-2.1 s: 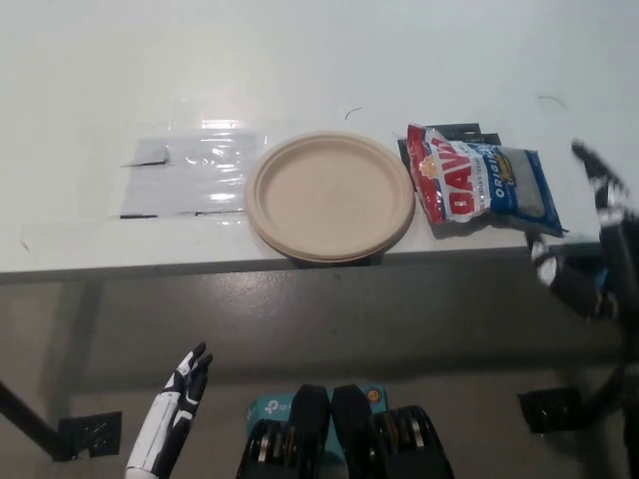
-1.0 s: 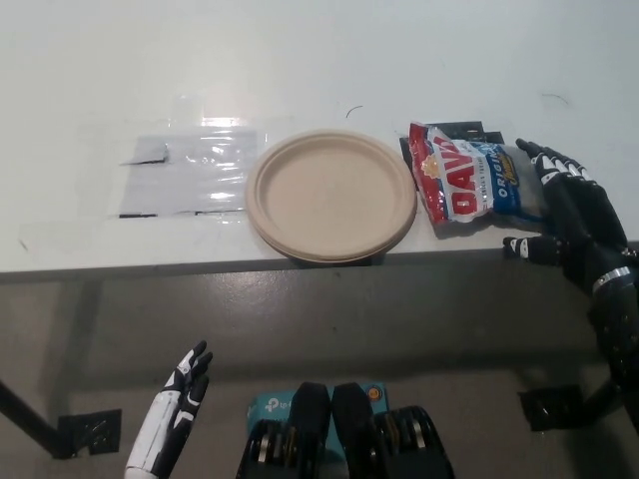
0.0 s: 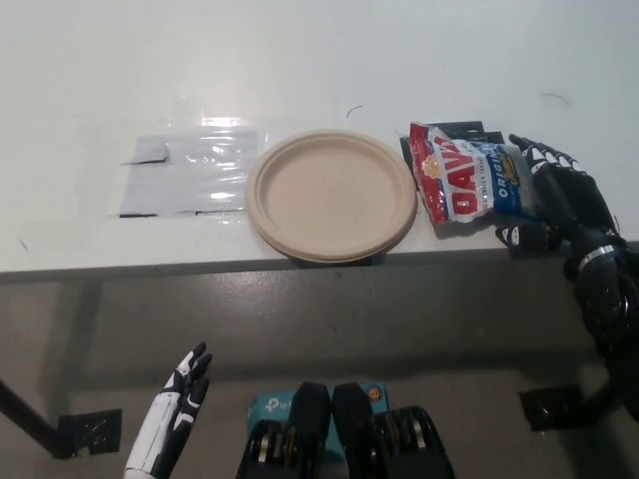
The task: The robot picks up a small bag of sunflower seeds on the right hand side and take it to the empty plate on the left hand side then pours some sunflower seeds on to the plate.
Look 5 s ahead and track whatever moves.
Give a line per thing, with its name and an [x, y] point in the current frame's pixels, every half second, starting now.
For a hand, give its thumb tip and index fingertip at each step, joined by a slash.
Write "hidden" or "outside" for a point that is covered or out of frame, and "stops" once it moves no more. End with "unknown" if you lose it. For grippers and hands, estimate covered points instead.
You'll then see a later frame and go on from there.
sunflower seed bag: [483, 180] [483, 180] [486, 168] [486, 153] [476, 158] [475, 139] [477, 123] [445, 112] [411, 127] [398, 140] [390, 136]
left robot hand: [207, 379]/[204, 344] [206, 379]/[202, 344] [201, 378]/[199, 343] [196, 375]/[195, 340] [189, 370]/[188, 333] [189, 370]/[188, 333] [189, 368]/[187, 331] [189, 366]/[187, 329] stops
right robot hand: [497, 232]/[511, 138] [490, 222]/[498, 141] [490, 202]/[499, 137] [489, 181]/[503, 133] [479, 189]/[494, 133] [476, 172]/[478, 112] [477, 155]/[484, 97] [456, 141]/[456, 84] [429, 152]/[417, 96] [418, 161]/[397, 108] [412, 154]/[384, 111]

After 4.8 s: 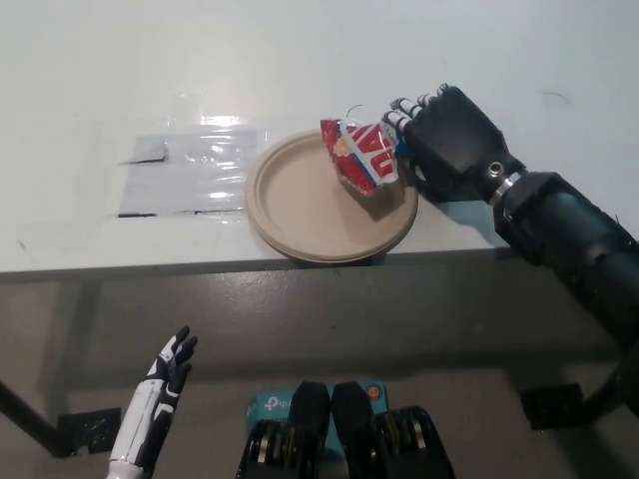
sunflower seed bag: [393, 143] [385, 126] [383, 130] [384, 131] [404, 122] [434, 118] [444, 133] [435, 154] [428, 159] stops
left robot hand: [189, 364]/[187, 327] [191, 361]/[189, 323] [191, 358]/[190, 321] [191, 354]/[190, 317] [192, 352]/[190, 315] [191, 354]/[189, 317] [187, 359]/[185, 322] [187, 360]/[185, 323] [187, 360]/[185, 323] [187, 359]/[185, 322] [186, 343]/[184, 307]
right robot hand: [415, 163]/[386, 117] [407, 142]/[379, 103] [405, 141]/[373, 109] [403, 142]/[373, 113] [420, 137]/[399, 95] [445, 136]/[436, 83] [462, 155]/[446, 94] [464, 184]/[440, 104] [457, 202]/[432, 130] [468, 207]/[451, 138] [473, 235]/[465, 122]

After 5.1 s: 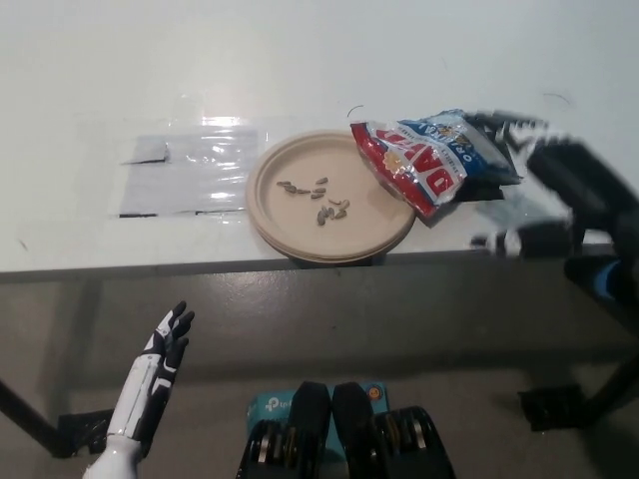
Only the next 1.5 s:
left robot hand: [186, 339]/[184, 303] [188, 324]/[185, 287] [187, 333]/[185, 296] [185, 357]/[183, 320]
right robot hand: [473, 242]/[467, 118] [415, 369]/[452, 237] [423, 394]/[469, 288] [424, 409]/[470, 302]

